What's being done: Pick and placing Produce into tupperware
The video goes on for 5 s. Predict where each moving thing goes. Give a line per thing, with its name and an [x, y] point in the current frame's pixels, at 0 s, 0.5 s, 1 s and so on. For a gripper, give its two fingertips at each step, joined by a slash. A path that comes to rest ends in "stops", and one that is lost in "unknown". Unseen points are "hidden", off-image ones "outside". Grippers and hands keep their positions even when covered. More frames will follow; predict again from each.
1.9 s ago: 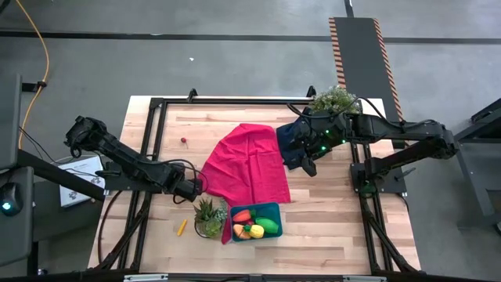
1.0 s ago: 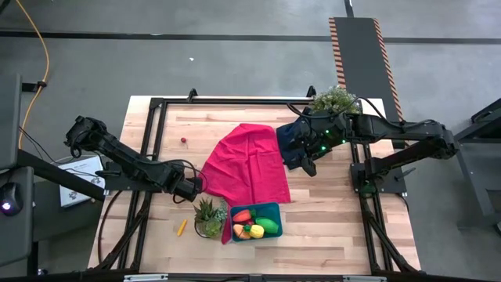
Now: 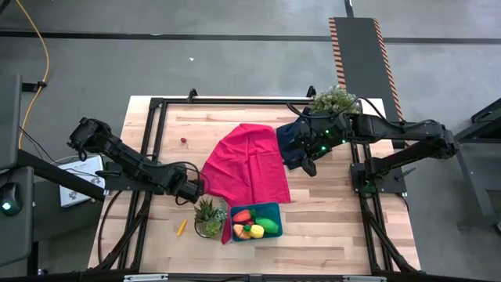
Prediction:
robot's left gripper: [181, 190]/[189, 190] [181, 188]/[190, 188] [181, 188]/[190, 188] [183, 188]/[188, 189] [183, 189]/[188, 189] [184, 189]/[188, 189] [186, 189]/[190, 190] [193, 182]/[197, 183] [214, 167]/[218, 169] [240, 169]/[242, 172] [250, 184]/[250, 188]

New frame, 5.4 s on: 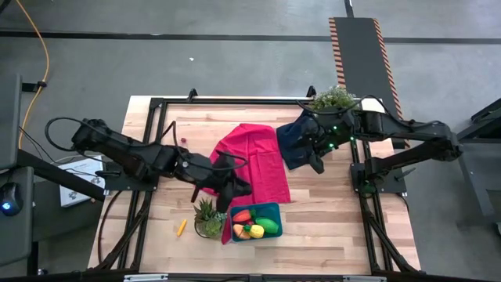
robot's left gripper: [252, 187]/[252, 191] [262, 202]/[264, 207] [263, 213]/[265, 219] [262, 216]/[265, 221] [260, 214]/[263, 219] [257, 213]/[260, 218] [257, 213]/[260, 218] [258, 214]/[262, 221] [261, 218]/[265, 224] [259, 203]/[263, 208] [264, 186]/[268, 191]
robot's right gripper: [290, 160]/[289, 149] [298, 160]/[297, 148] [307, 161]/[306, 149] stops

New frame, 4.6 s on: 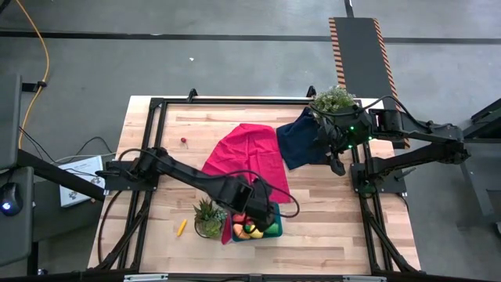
robot's left gripper: [258, 199]/[262, 205] [263, 183]/[267, 188] [253, 166]/[257, 172] [235, 151]/[238, 158] [207, 137]/[211, 144] [188, 131]/[192, 136] [169, 125]/[173, 129] [163, 117]/[168, 119] [163, 109]/[169, 111] [167, 104]/[173, 106] [169, 118]/[174, 120]
robot's right gripper: [308, 163]/[306, 150] [305, 160]/[303, 148] [289, 154]/[288, 143] [275, 149]/[277, 139] [273, 137]/[275, 130] [273, 131]/[274, 129] [270, 129]/[270, 129] [259, 138]/[259, 138] [259, 141]/[259, 141] stops

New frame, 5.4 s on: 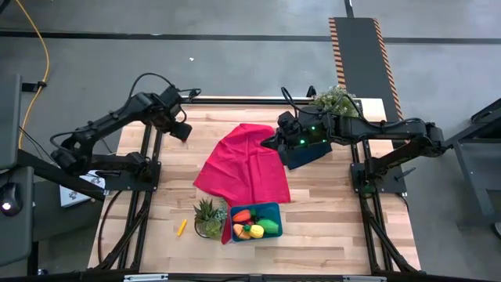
robot's left gripper: [173, 131]/[178, 133] [174, 136]/[179, 137] [177, 137]/[182, 137] [179, 138]/[185, 138] [178, 139]/[184, 137] [178, 137]/[187, 134] [177, 145]/[186, 140] stops

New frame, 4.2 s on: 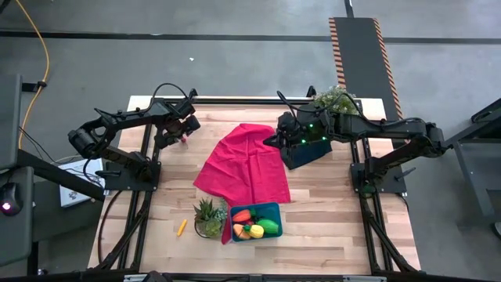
red toy cherry: [183, 140] [183, 140] [183, 140] [183, 140] [183, 140] [186, 140] [190, 139] [199, 136] [215, 129] [230, 124] [240, 122]
robot's left gripper: [179, 140]/[187, 136] [180, 141]/[188, 136] [179, 144]/[187, 139] [180, 142]/[187, 138] [182, 141]/[186, 139] [184, 140]/[187, 138] [186, 140]/[189, 138] [197, 137]/[200, 135] [214, 131]/[216, 129] [229, 124]/[230, 123] [239, 122]/[239, 122]

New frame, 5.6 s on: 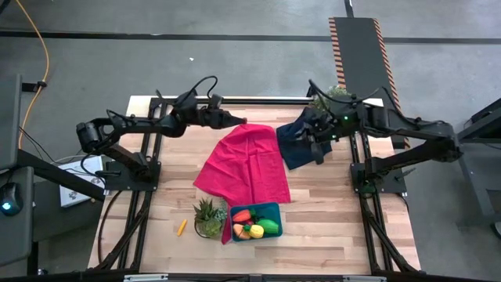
red toy cherry: [246, 121] [250, 129] [260, 140] [254, 148] [245, 162] [239, 184] [245, 204] hidden hidden hidden hidden
robot's left gripper: [245, 121]/[244, 121] [251, 129]/[249, 130] [261, 139]/[259, 141] [254, 146]/[253, 150] [244, 161]/[244, 165] [241, 181]/[241, 186] [246, 203]/[246, 208] [250, 206]/[251, 211] [250, 212]/[250, 216] stops
robot's right gripper: [285, 142]/[285, 142] [289, 144]/[289, 144] [291, 147]/[291, 146] [294, 149]/[294, 149] [294, 149]/[294, 149] [293, 141]/[293, 141] [296, 148]/[296, 148] [297, 157]/[297, 157] [293, 167]/[293, 167] stops

